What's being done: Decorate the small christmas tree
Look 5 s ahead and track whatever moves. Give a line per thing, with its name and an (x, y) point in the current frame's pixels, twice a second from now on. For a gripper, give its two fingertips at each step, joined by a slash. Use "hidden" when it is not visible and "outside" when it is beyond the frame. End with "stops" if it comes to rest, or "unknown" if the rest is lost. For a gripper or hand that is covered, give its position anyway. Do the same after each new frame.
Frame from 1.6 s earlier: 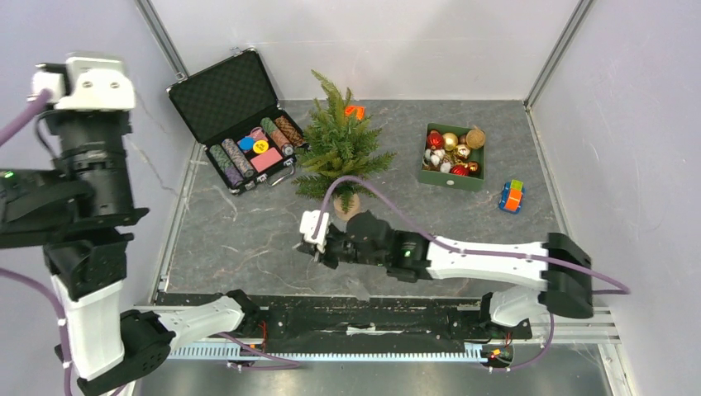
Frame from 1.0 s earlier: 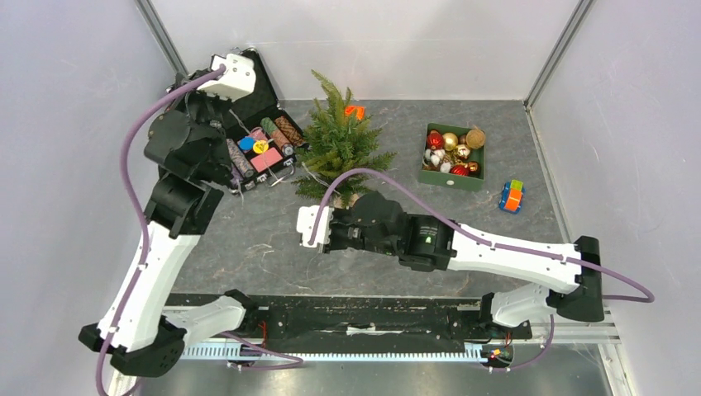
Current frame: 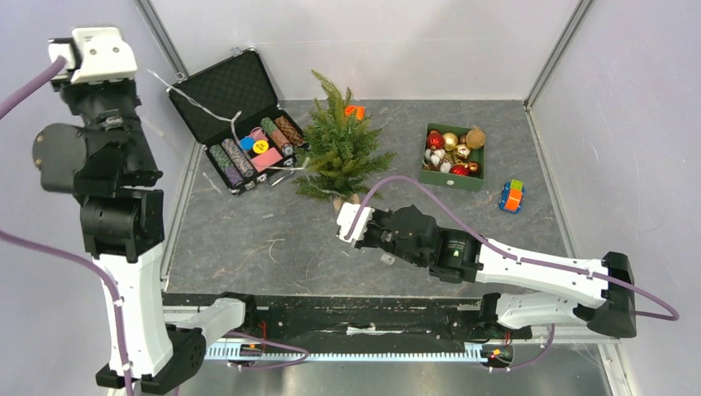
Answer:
string lights with clear battery box: (265, 165) (275, 169) (282, 173) (287, 171) (302, 166) (308, 170) (309, 170) (308, 170) (308, 170) (308, 177) (307, 177)
left gripper: (129, 79)/(134, 77) (163, 75)/(167, 74) (192, 71)/(196, 70) (217, 50)/(222, 49) (273, 25)/(277, 24) (320, 34)/(323, 32) (327, 40)/(332, 38) (298, 75)/(307, 65) (264, 122)/(277, 103) (276, 173)/(290, 157) (289, 155)/(299, 139)
right gripper: (352, 238)/(356, 232) (346, 249)/(351, 242) (339, 256)/(345, 247) (349, 191)/(368, 165) (359, 77)/(388, 44) (322, 58)/(338, 38) (321, 48)/(328, 39) (313, 50)/(316, 46) (301, 56)/(302, 53) (301, 58)/(302, 55) (292, 64)/(293, 61)

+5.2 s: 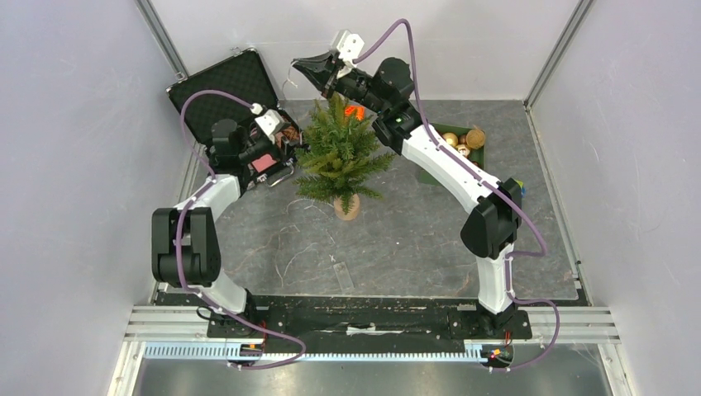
string lights with clear battery box: (307, 177) (307, 177) (306, 168) (293, 141) (290, 131) (285, 119) (287, 113) (292, 113) (294, 119) (302, 128) (319, 135)
left gripper: (297, 152)/(306, 137) (305, 143)/(308, 140) (264, 117)/(267, 114) (199, 97)/(202, 93) (194, 102)/(198, 98) (185, 101)/(188, 98) (184, 108)/(187, 104) (198, 119)/(201, 116) (202, 117)/(205, 114) (214, 119)/(217, 116) (239, 136)/(241, 133)
right gripper: (291, 65)/(292, 61) (291, 67)/(292, 63) (316, 53)/(317, 49) (344, 24)/(347, 20) (352, 9)/(355, 8) (360, 0)/(363, 0) (365, 0)/(368, 0) (380, 0)/(383, 0) (356, 0)/(360, 0) (356, 3)/(359, 0) (406, 12)/(410, 9)

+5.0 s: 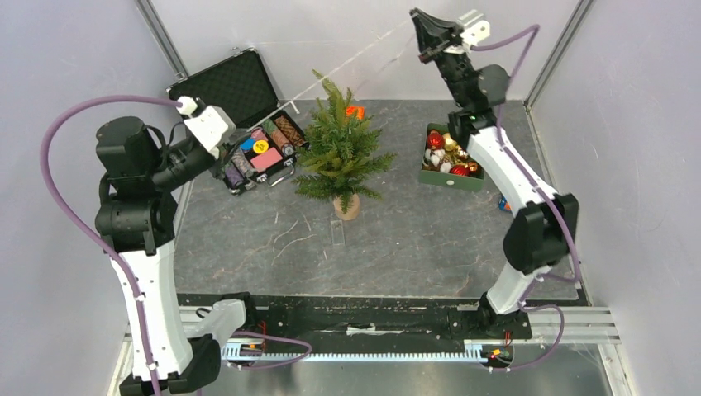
string lights with clear battery box: (321, 136) (336, 162) (342, 180) (335, 189) (329, 197) (327, 200) (327, 197) (328, 195) (331, 182) (333, 176) (333, 173)
left gripper: (241, 138)/(243, 135) (267, 175)/(266, 171) (271, 198)/(270, 194) (253, 200)/(253, 197) (235, 203)/(237, 199) (229, 193)/(231, 190) (230, 175)/(233, 172) (237, 153)/(240, 150) (273, 120)/(276, 118) (294, 106)/(298, 104) (305, 105)/(307, 101)
right gripper: (411, 13)/(414, 10) (443, 76)/(447, 72) (454, 133)/(457, 129) (424, 165)/(427, 161) (395, 197)/(396, 194) (378, 216)/(383, 205) (369, 225)/(383, 199) (366, 225)/(387, 190) (436, 75)/(489, 53) (402, 72)/(430, 58) (352, 112)/(358, 94)

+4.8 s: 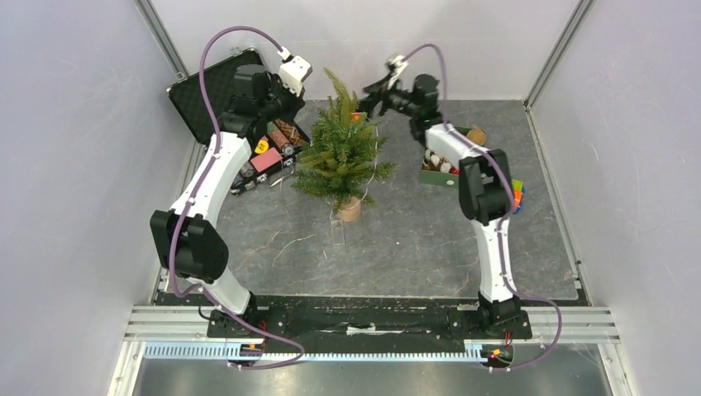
string lights with clear battery box: (333, 173) (335, 172) (335, 172) (339, 169) (345, 164) (351, 159) (357, 158) (356, 164) stops
left gripper: (302, 105)/(305, 102) (312, 104)/(313, 101) (317, 105)/(318, 101) (309, 113)/(314, 97) (293, 128)/(304, 101) (274, 145)/(290, 114) (262, 173)/(281, 143) (277, 205)/(308, 179) (345, 246)/(372, 225) (370, 234)/(391, 218) (377, 213)/(394, 203)
right gripper: (357, 107)/(365, 89) (341, 121)/(344, 106) (333, 124)/(334, 117) (346, 109)/(348, 106) (368, 85)/(370, 82) (389, 72)/(392, 69) (407, 90)/(410, 87) (397, 141)/(399, 138) (393, 154)/(395, 150) stops

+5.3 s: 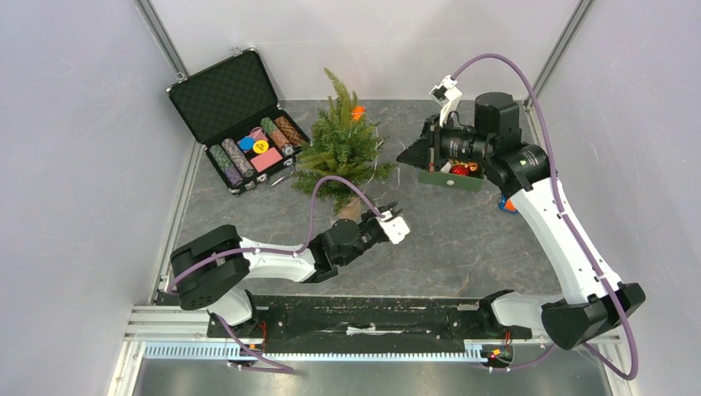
small green Christmas tree: (343, 153) (343, 153) (343, 153) (342, 154) (343, 156) (346, 158) (344, 159) (339, 166) (343, 170) (341, 175) (339, 175)
string lights with clear battery box: (357, 168) (357, 170) (357, 174) (343, 178) (339, 176) (340, 178) (338, 180) (332, 188) (336, 192) (337, 198) (336, 198)
left gripper: (386, 216)/(402, 208) (383, 205)/(387, 202) (364, 222)/(367, 219) (269, 193)/(272, 191) (268, 172)/(271, 171) (294, 159)/(298, 157) (287, 156)/(291, 154) (288, 163)/(291, 160) (284, 176)/(300, 156) (276, 209)/(292, 182) (264, 216)/(284, 190)
right gripper: (395, 160)/(398, 156) (395, 162)/(398, 159) (398, 157)/(400, 153) (392, 168)/(412, 156) (400, 148)/(422, 134) (403, 119)/(421, 102) (370, 129)/(375, 108) (345, 139)/(349, 122) (348, 149)/(350, 132) (350, 147)/(353, 132) (352, 155)/(354, 140)

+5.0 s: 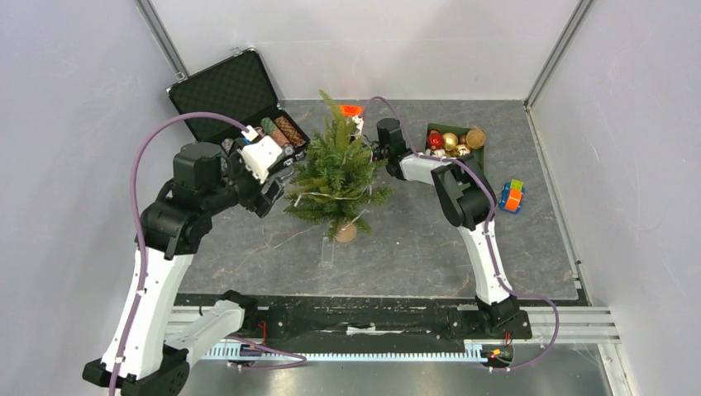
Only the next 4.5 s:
left gripper: (263, 217)/(284, 190) (261, 214)/(277, 189) (274, 222)/(291, 202) (280, 210)/(296, 191) (286, 192)/(302, 170) (289, 184)/(305, 161) (284, 187)/(298, 163) (276, 190)/(290, 165) (243, 187)/(261, 163) (242, 223)/(275, 193)
right gripper: (352, 155)/(354, 141) (352, 156)/(355, 142) (354, 159)/(356, 145) (355, 159)/(357, 145) (349, 160)/(350, 152) (345, 161)/(346, 156) (358, 157)/(359, 153) (375, 151)/(376, 148) (382, 160)/(383, 157) (386, 172)/(388, 169)

